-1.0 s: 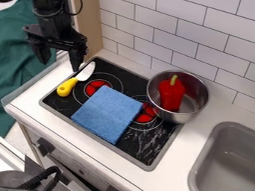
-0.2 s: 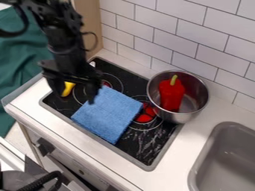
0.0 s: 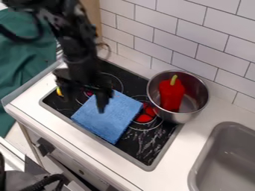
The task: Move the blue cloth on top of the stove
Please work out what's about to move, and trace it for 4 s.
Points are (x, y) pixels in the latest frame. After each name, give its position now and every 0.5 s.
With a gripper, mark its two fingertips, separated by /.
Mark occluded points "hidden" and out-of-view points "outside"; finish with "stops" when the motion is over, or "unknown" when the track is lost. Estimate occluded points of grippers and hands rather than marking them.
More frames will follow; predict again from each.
blue cloth: (107, 114) (107, 114) (107, 114) (107, 114) (108, 111) (111, 105) (121, 88) (127, 81) (130, 77)
black robot gripper: (68, 103)/(101, 113) (85, 115)/(115, 123) (89, 115)/(119, 122) (93, 116)/(122, 123) (95, 114)/(123, 121) (99, 107)/(126, 115) (110, 89)/(134, 98) (113, 74)/(139, 81) (115, 65)/(142, 71)

